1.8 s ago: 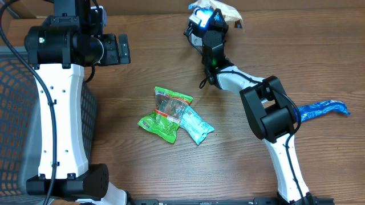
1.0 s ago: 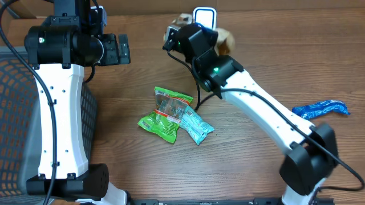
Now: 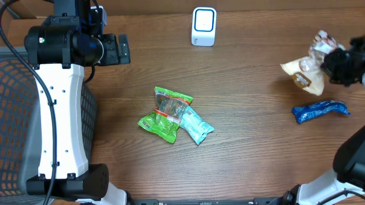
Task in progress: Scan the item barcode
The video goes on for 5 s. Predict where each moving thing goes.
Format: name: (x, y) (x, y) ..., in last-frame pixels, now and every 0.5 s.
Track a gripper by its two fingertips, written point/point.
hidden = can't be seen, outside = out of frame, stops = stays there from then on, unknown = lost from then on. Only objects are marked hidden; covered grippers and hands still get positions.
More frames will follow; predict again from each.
beige and brown snack bag: (313, 64) (315, 83) stops
light blue packet: (195, 124) (195, 124) (195, 124) (195, 124) (195, 124) (192, 124) (198, 114) (203, 107) (202, 105) (202, 103) (207, 82)
robot's right gripper: (322, 68)/(322, 68) (312, 82)/(324, 96) (263, 62)/(278, 73) (205, 102)/(224, 105) (200, 122)/(218, 133) (204, 130)/(205, 130) (213, 101)/(221, 103) (214, 101)/(230, 110) (204, 110)/(214, 118) (209, 107)/(209, 108) (218, 82)/(218, 82)

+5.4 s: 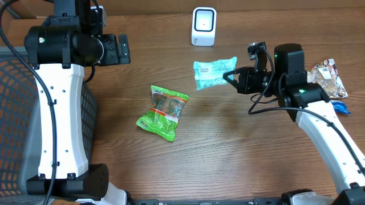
light blue packet: (215, 73) (218, 45) (220, 17) (210, 9) (205, 7) (205, 10) (208, 10) (210, 9) (214, 11) (235, 28) (256, 45)
robot's right gripper: (226, 76)/(226, 76) (228, 50)/(228, 50) (230, 23)/(230, 23) (216, 4)/(216, 4) (211, 6)/(211, 6) (210, 14)/(210, 14) (213, 10)/(213, 10) (217, 9)/(217, 9) (210, 12)/(210, 12) (199, 31)/(199, 31) (229, 57)/(229, 57)

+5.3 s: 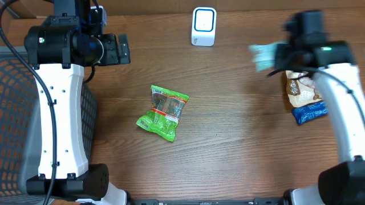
light blue packet: (269, 55) (308, 72) (311, 78) stops
green snack bag: (163, 113) (163, 113) (163, 113) (163, 113) (163, 113) (161, 120) (191, 99) (195, 97) (198, 95) stops
robot's right gripper: (289, 61)/(289, 61) (312, 73)/(322, 84) (267, 54)/(284, 68) (192, 83)/(198, 85) (167, 91)/(167, 91) (165, 111)/(165, 111) (192, 91)/(199, 89) (199, 86)/(220, 94) (199, 99)/(213, 104) (216, 94)/(232, 88) (200, 100)/(214, 104)

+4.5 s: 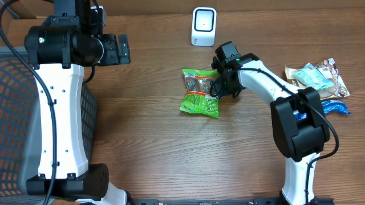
green snack bag: (200, 93) (199, 93) (195, 93) (212, 92) (217, 90) (220, 90) (218, 90) (218, 91) (213, 92) (209, 85) (208, 71)
robot's right gripper: (216, 94)/(231, 88) (200, 100)/(215, 103) (207, 106)/(207, 106) (234, 88)/(235, 88) (223, 80)/(246, 81) (220, 88)/(242, 83) (216, 91)/(234, 88) (218, 93)/(231, 91) (219, 93)/(219, 93) (211, 83)/(211, 83) (219, 69)/(219, 69)

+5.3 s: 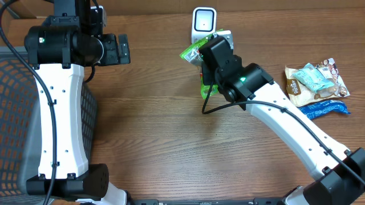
green snack bag: (208, 61) (205, 26) (227, 10) (221, 7) (219, 5) (218, 5) (221, 4) (224, 4) (224, 4) (220, 2) (222, 0)
robot's right gripper: (217, 64)/(217, 64) (218, 33)/(218, 33) (230, 4)/(230, 4) (227, 3)/(227, 3) (223, 2)/(223, 2) (221, 1)/(221, 1) (227, 1)/(227, 1) (228, 4)/(228, 4) (229, 2)/(229, 2) outside outside

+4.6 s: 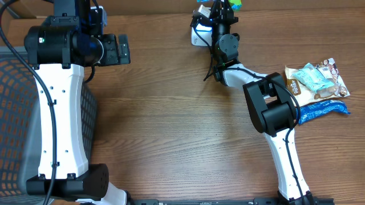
light blue packet: (313, 77) (313, 77) (313, 77) (313, 77) (313, 77) hidden (310, 70) hidden (308, 67) stops
green snack bag: (220, 1) (222, 0) (209, 3) (205, 9) (193, 50) (264, 80) (320, 101) stops
robot's right gripper: outside outside outside (208, 7)/(208, 7) (204, 50)/(204, 49) (290, 72)/(290, 72) (330, 86)/(341, 96) (281, 71)/(313, 81) (284, 90)/(321, 94) (295, 79)/(331, 84) (283, 106)/(312, 108)

